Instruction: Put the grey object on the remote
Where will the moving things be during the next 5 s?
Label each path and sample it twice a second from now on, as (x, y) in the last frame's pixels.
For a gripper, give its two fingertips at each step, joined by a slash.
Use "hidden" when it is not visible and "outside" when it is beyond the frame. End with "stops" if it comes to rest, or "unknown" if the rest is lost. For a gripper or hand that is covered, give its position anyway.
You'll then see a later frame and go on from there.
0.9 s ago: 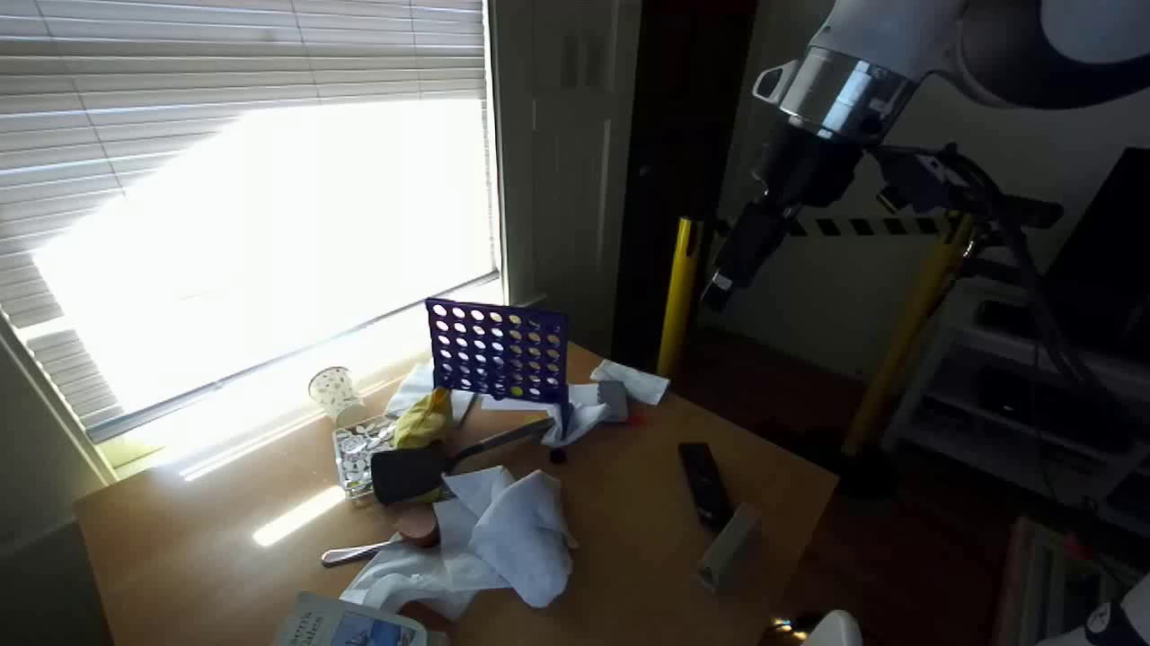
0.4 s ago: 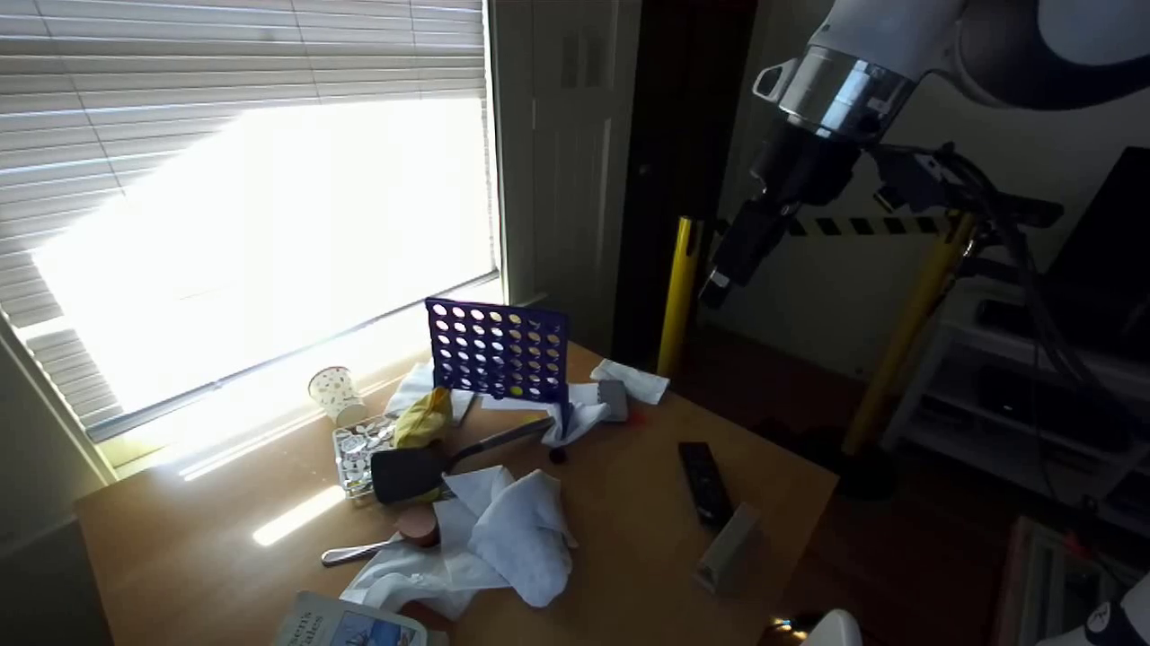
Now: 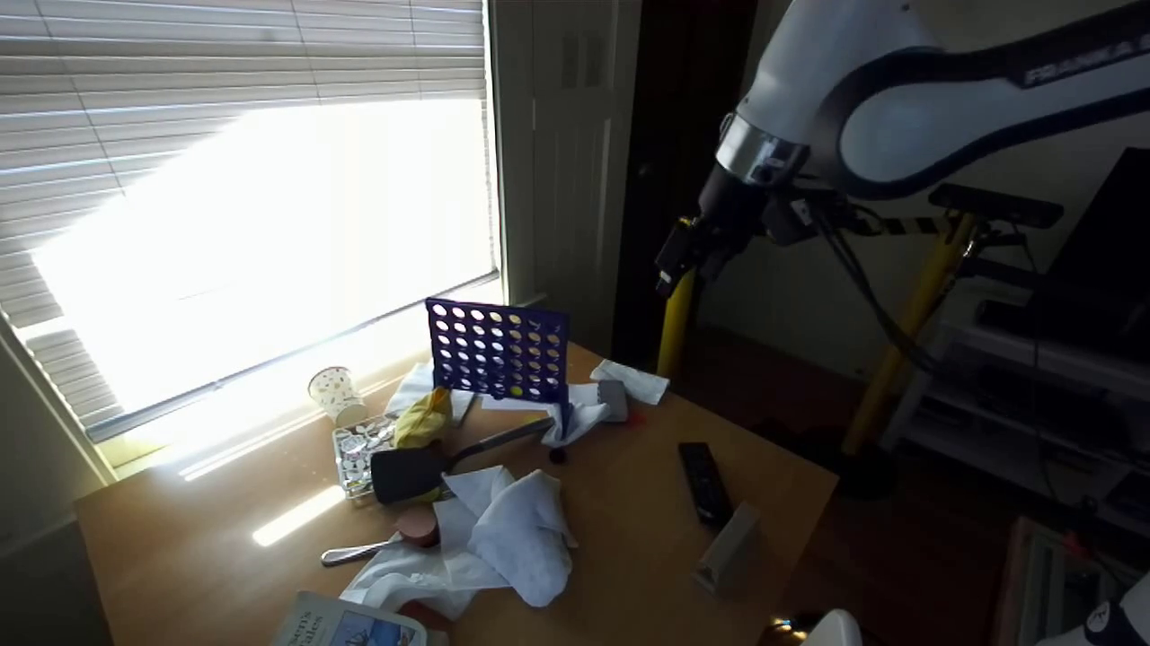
grey block: (613, 402) (613, 402) (613, 402) (613, 402) (613, 402) (613, 402) (613, 402) (613, 402) (614, 399) (618, 386) (636, 367)
gripper: (707, 277)/(666, 291) (662, 316)/(615, 319) (648, 336)/(602, 335) (655, 356)/(610, 355) (647, 376)/(605, 373) (632, 382)/(591, 377) (627, 390)/(587, 386) (626, 394)/(592, 392) (624, 399)/(598, 398) (628, 383)/(601, 383) (647, 363)/(618, 361)

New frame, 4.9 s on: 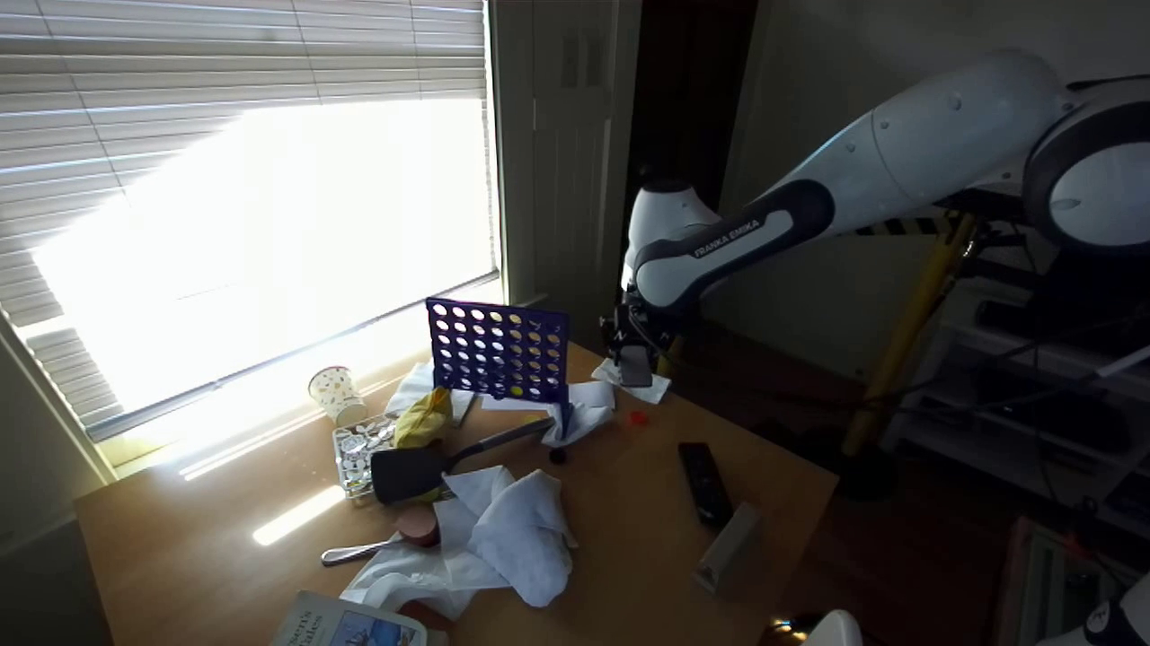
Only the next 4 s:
grey block: (634, 366) (648, 371) (663, 380) (680, 411) (695, 445) (706, 463) stops
gripper: (646, 364)/(617, 364) (657, 367)/(628, 361) (674, 381)/(645, 375) (686, 403)/(656, 398) (706, 443)/(675, 442) (716, 451)/(686, 452) (720, 459)/(689, 461) (722, 437)/(674, 437) (750, 398)/(698, 400)

